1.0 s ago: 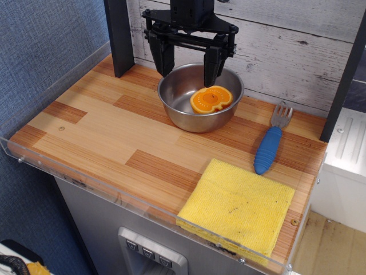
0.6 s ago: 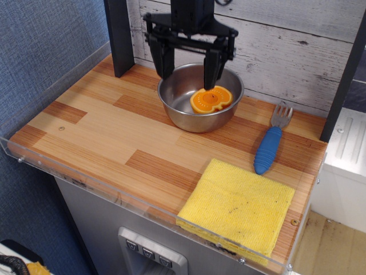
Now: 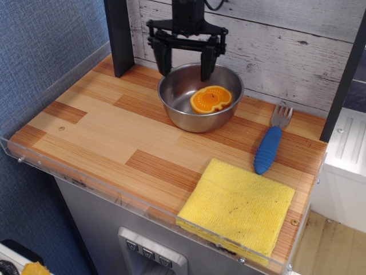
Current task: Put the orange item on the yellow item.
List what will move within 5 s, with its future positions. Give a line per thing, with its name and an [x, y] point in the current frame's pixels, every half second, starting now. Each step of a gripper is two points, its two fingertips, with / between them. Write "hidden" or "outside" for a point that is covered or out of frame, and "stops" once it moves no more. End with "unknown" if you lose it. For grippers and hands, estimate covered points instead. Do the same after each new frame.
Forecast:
orange toy fruit half: [211, 101] [211, 101] [211, 101] [209, 102] [203, 101] [198, 77] [206, 67] [213, 109] [214, 146] [223, 171] [231, 196]
black robot gripper: [165, 75]/[205, 81] [170, 83]/[208, 90] [178, 92]/[217, 100] [184, 106]/[221, 112] [189, 109]/[217, 115] [184, 86]/[212, 90] [189, 74]/[220, 78] [195, 116]/[230, 122] [194, 153]/[233, 160] [202, 176]/[240, 185] [210, 200]/[248, 211]

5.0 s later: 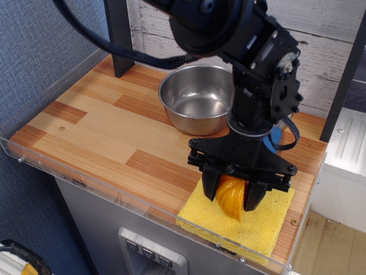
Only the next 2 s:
black robot gripper: [210, 200]/[248, 211] [209, 203]/[252, 215] [197, 174]/[250, 184] [170, 88]/[221, 90] [156, 66]/[202, 73]

